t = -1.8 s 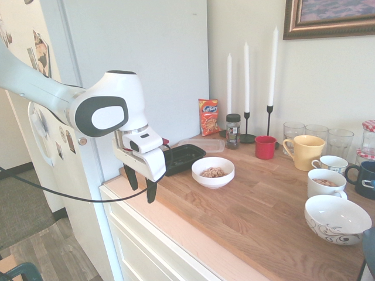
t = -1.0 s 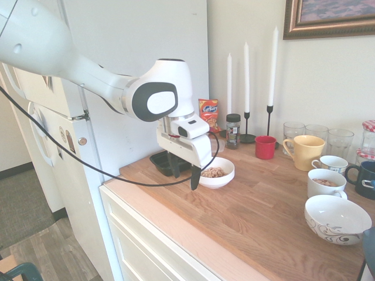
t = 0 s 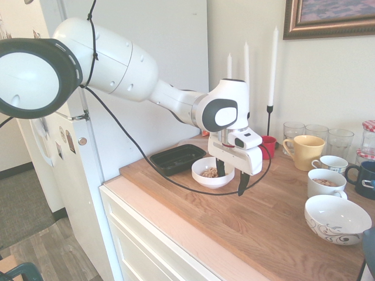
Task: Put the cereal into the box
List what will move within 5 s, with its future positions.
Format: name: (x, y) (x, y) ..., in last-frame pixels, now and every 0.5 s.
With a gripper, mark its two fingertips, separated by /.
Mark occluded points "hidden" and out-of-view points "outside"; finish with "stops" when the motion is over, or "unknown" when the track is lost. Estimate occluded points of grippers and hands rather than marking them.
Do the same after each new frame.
plain white bowl: (213, 172) (214, 173) (214, 173) (213, 173) (212, 171) (210, 170) (208, 169) (209, 166) (211, 159) (205, 141) (196, 138)
gripper: (257, 189)/(240, 178) (256, 192)/(240, 180) (252, 191)/(237, 178) (245, 187)/(236, 178) (241, 183)/(237, 179) (240, 179)/(237, 176) (238, 171)/(237, 169) (239, 168)/(238, 167) (249, 156)/(247, 156) (240, 136)/(239, 136) (228, 129)/(227, 129)

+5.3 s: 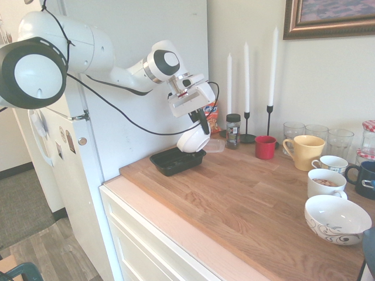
tan cereal pieces: hidden hidden hidden (187, 153) (184, 157) (183, 158) stops
gripper: (226, 127)/(225, 128) (224, 131)/(223, 132) (221, 128)/(220, 129) (219, 125)/(218, 126) (216, 123)/(215, 124) (215, 122)/(215, 123) (219, 119)/(219, 120) (217, 119)/(217, 120) (214, 119)/(214, 120) (211, 118)/(210, 119) (209, 120)/(208, 121)

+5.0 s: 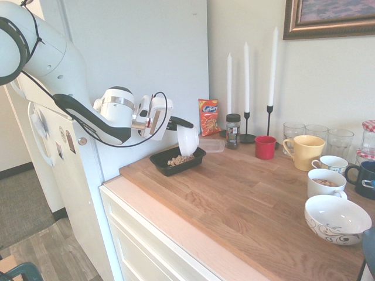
plain white bowl: (188, 139) (187, 139) (187, 138) (186, 138) (187, 138) (188, 135) (189, 131) (191, 133) (192, 137) (193, 141) (198, 155)
gripper: (209, 120)/(208, 121) (208, 121)/(207, 122) (206, 116)/(205, 117) (205, 121)/(204, 122) (205, 118)/(205, 119) (205, 115)/(205, 116) (205, 117)/(205, 118) (222, 109)/(221, 110) (237, 129)/(236, 129) (229, 141)/(227, 140) (232, 158)/(231, 157)

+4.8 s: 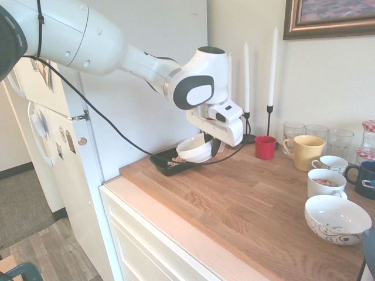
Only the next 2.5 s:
plain white bowl: (196, 149) (202, 164) (206, 171) (210, 173) stops
gripper: (231, 150)/(230, 149) (236, 168)/(235, 167) (239, 175)/(238, 174) (241, 182)/(240, 181) (246, 186)/(236, 178) (251, 172)/(234, 162)

